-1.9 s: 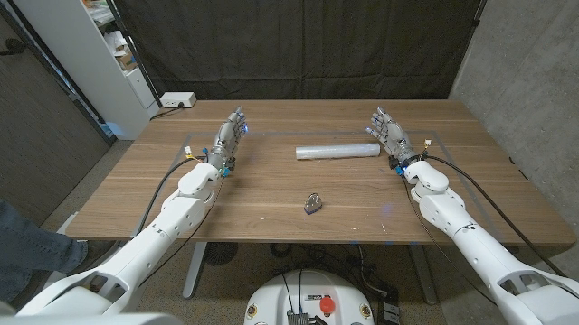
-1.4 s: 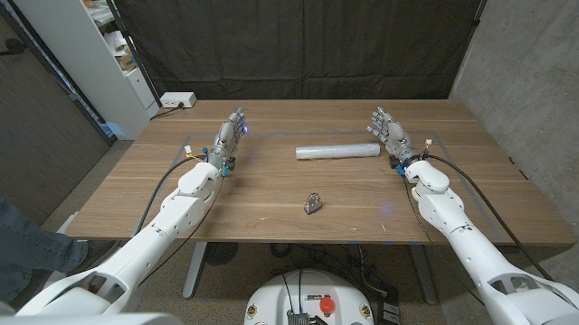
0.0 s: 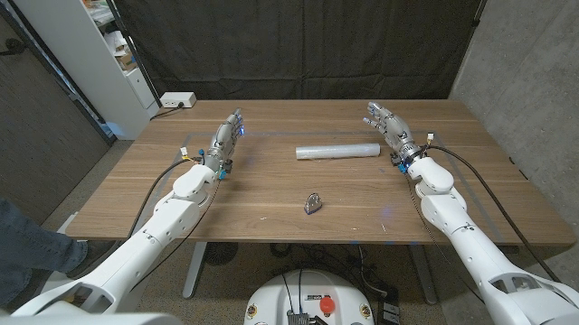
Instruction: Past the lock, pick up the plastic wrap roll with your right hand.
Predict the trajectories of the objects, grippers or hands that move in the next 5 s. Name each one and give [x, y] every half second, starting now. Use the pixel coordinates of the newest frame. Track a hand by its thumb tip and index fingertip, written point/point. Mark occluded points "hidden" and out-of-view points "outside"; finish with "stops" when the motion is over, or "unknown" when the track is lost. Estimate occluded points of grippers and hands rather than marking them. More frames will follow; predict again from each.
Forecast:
right robot hand: [373, 112]/[370, 103] [369, 110]/[366, 101] [364, 106]/[363, 97] [360, 103]/[361, 94] [356, 103]/[359, 92] [351, 104]/[356, 91] [347, 106]/[352, 92] [342, 109]/[347, 92] [339, 113]/[344, 95] [337, 118]/[341, 98] [334, 122]/[339, 101]

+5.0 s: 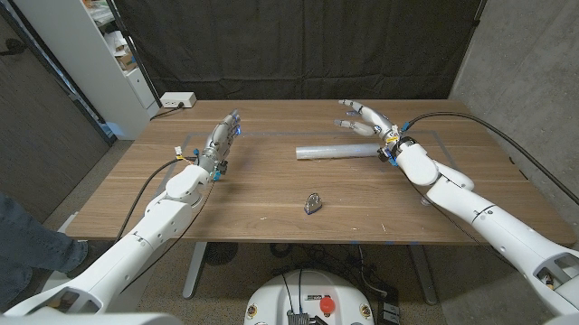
right robot hand: [334, 122]/[339, 101] [333, 126]/[336, 104] [332, 128]/[334, 107] [330, 132]/[331, 110] [329, 135]/[329, 113] [328, 138]/[328, 117] [328, 141]/[327, 120] [329, 143]/[327, 123] [331, 146]/[327, 125] [332, 149]/[328, 127] [333, 151]/[330, 130]

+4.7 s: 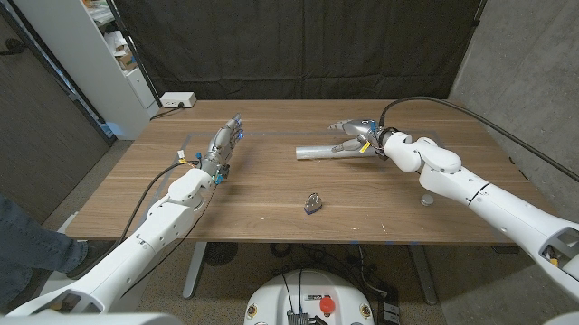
right robot hand: [332, 150]/[328, 127] [334, 152]/[330, 131] [336, 155]/[332, 135] [338, 157]/[334, 138] [339, 158]/[335, 141] [339, 158]/[337, 143] [340, 160]/[338, 144] [341, 159]/[340, 144] [341, 157]/[339, 142] [340, 154]/[338, 139] [339, 150]/[338, 135]

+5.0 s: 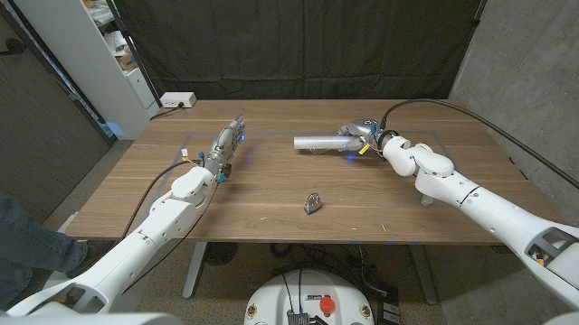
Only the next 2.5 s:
plastic wrap roll: [337, 143] [336, 140] [337, 135] [337, 129] [336, 125] [335, 123]
right robot hand: [339, 150]/[338, 135] [338, 147]/[337, 133] [340, 142]/[340, 127] [340, 137]/[340, 122] [340, 132]/[339, 117] [339, 130]/[337, 115]

